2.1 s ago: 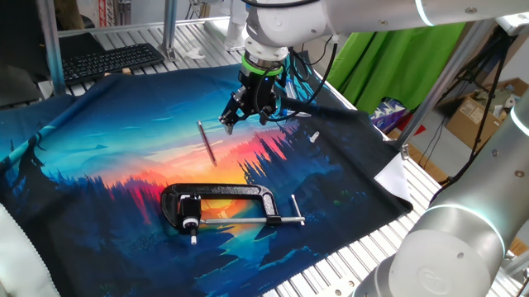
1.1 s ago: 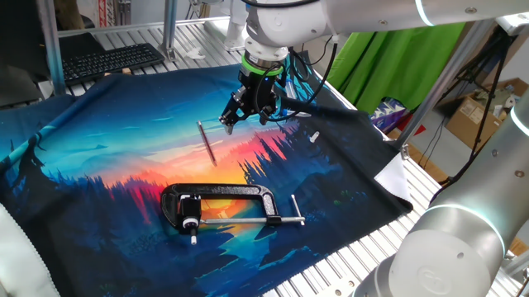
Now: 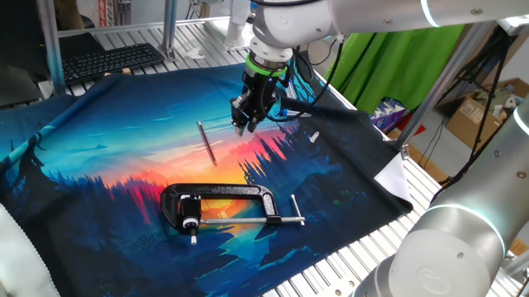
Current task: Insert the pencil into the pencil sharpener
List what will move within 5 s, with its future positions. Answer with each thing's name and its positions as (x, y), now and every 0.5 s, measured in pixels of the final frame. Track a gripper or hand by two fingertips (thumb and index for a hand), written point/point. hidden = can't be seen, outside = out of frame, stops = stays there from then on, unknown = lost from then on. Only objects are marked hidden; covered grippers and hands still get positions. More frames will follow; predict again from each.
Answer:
human hand: outside outside outside outside (68, 24)/(64, 30) (75, 17)/(75, 18) (86, 9)/(89, 7) (92, 23)/(94, 28) (93, 27)/(95, 33) stops
gripper: (237, 135)/(250, 130) (243, 132)/(244, 132) (244, 132)/(244, 132) (244, 133)/(244, 133) (245, 133)/(245, 133) (245, 134)/(245, 134) (245, 135)/(245, 135) (239, 138)/(239, 138) (232, 142)/(232, 142) (226, 143)/(226, 143) (221, 143)/(221, 143)

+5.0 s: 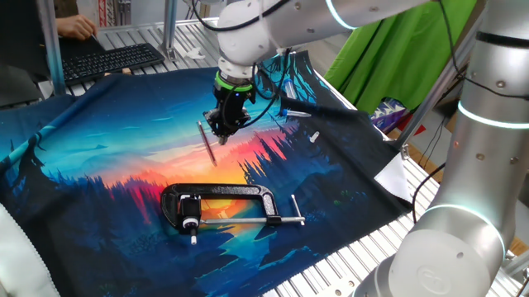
gripper: (220, 144)/(220, 144) (217, 142)/(217, 142) (215, 142)/(215, 142) (215, 142)/(215, 142) (215, 142)/(215, 142) (214, 142)/(215, 142) (210, 146)/(216, 145) (208, 149)/(214, 149) stops

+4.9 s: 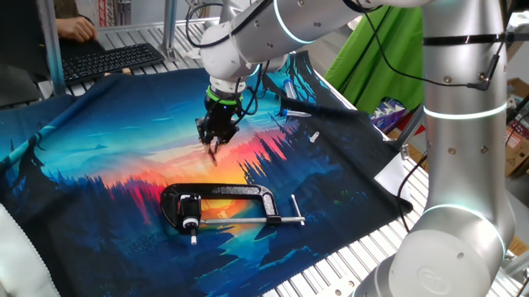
red pencil: (207, 144) (207, 144) (209, 143) (208, 140) (209, 143) (208, 150) (205, 159) (203, 167) (198, 174) (196, 178) (195, 177)
gripper: (208, 151)/(214, 151) (208, 152)/(214, 151) (210, 152)/(212, 152) (210, 149)/(212, 149) (209, 148)/(211, 148) (209, 155)/(211, 155) (206, 164)/(208, 164) (201, 172)/(203, 173) (197, 178)/(199, 178) (195, 182)/(197, 182) (193, 181)/(195, 182)

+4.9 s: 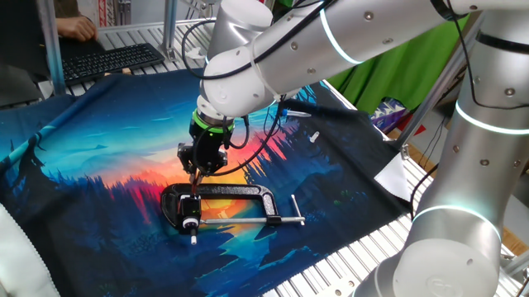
gripper: (193, 181)/(195, 182) (192, 182)/(194, 182) (192, 182)/(194, 182) (192, 182)/(194, 182) (192, 182)/(194, 182) (192, 179)/(195, 179) (193, 172)/(195, 172) (196, 160)/(198, 160) (203, 144)/(205, 144) (213, 131)/(215, 131) (222, 122)/(224, 122)

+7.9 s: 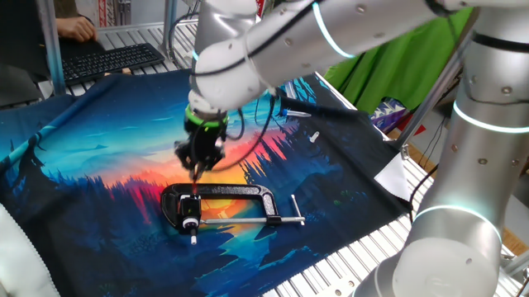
red pencil: (194, 174) (191, 179) (189, 181) (190, 184) stops
gripper: (193, 178)/(195, 178) (189, 185)/(191, 185) (189, 185)/(191, 185) (189, 188)/(191, 188) (189, 192)/(191, 192) (189, 194)/(191, 194) (189, 195)/(191, 195) (185, 194)/(195, 195) (184, 192)/(200, 190) (196, 180)/(204, 178) (207, 171)/(209, 171)

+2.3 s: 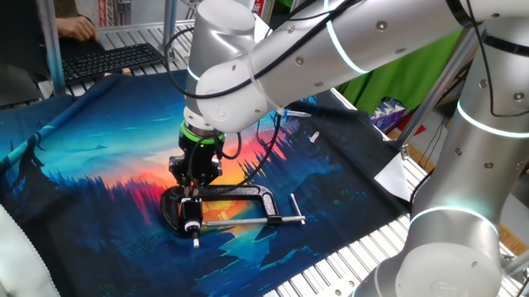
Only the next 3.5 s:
human hand: (93, 31)/(94, 38) (93, 31)/(94, 38) (93, 31)/(94, 38) (93, 31)/(94, 38) (93, 31)/(94, 38) (93, 31)/(94, 38) (104, 34)/(108, 40) (123, 39)/(132, 44)
gripper: (189, 194)/(191, 194) (189, 195)/(191, 195) (187, 195)/(193, 195) (184, 193)/(200, 191) (193, 183)/(204, 181) (204, 173)/(208, 172) (216, 163)/(216, 163) (223, 163)/(223, 163)

